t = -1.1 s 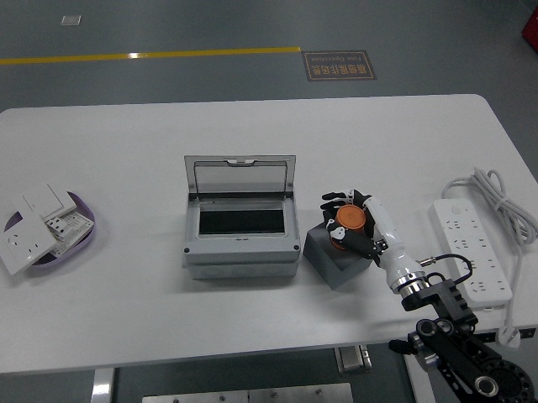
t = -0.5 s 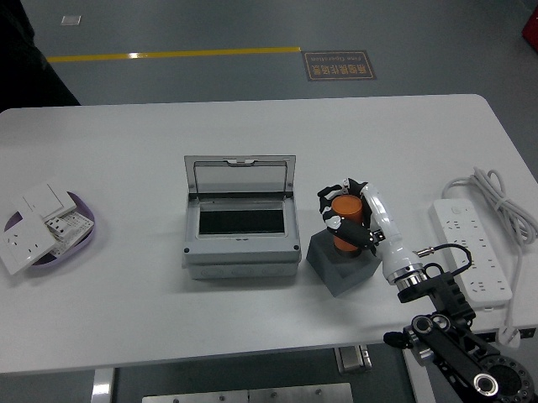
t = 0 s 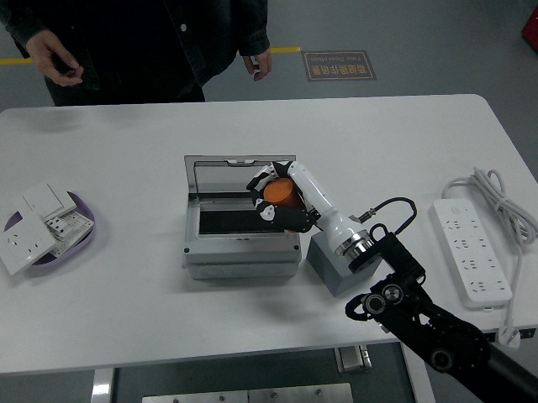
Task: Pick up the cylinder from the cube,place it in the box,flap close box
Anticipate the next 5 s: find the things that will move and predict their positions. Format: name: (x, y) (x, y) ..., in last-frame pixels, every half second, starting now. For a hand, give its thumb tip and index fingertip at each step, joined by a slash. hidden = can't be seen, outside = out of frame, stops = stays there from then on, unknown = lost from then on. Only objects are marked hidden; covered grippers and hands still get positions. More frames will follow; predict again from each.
orange cylinder: (285, 200) (253, 217) (254, 215) (250, 216) (245, 220) (243, 227) stops
transparent hinged box lid: (240, 175) (240, 175) (240, 175) (240, 175) (240, 175) (240, 176) (240, 179) (240, 182) (241, 202) (242, 219) (242, 218)
white and black robot hand: (257, 203)/(248, 187) (223, 226)/(213, 212) (226, 224)/(216, 211) (225, 226)/(213, 206) (217, 227)/(204, 193) (197, 209)/(189, 159) (210, 176)/(206, 131) (229, 192)/(222, 151) (236, 214)/(226, 179) (265, 195)/(256, 172) (353, 144)/(347, 117)
human hand on the left: (79, 68)/(82, 81) (127, 92)/(127, 107) (191, 136)/(173, 166) (212, 156)/(185, 195) (210, 156)/(185, 197) (211, 157)/(185, 197) (212, 158)/(185, 198) (212, 159)/(185, 198) (192, 147)/(172, 182) (109, 107)/(94, 131) (27, 79)/(8, 90)
human hand on the right: (251, 72)/(255, 80) (268, 76)/(272, 87) (279, 141)/(297, 173) (278, 156)/(298, 195) (277, 155)/(298, 195) (277, 156)/(298, 195) (277, 157)/(298, 197) (278, 157)/(299, 196) (276, 152)/(295, 180) (272, 143)/(285, 164) outside

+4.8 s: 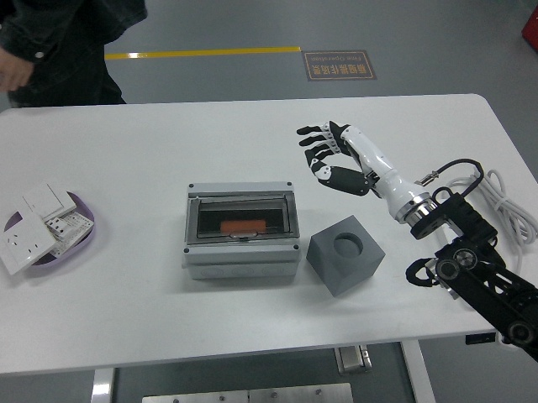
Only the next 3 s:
white and black robot hand: (307, 153)/(298, 132) (422, 132)/(422, 96) (483, 131)/(490, 94) (508, 129)/(519, 92) (505, 129)/(514, 92) (500, 131)/(508, 96) (492, 133)/(498, 99)

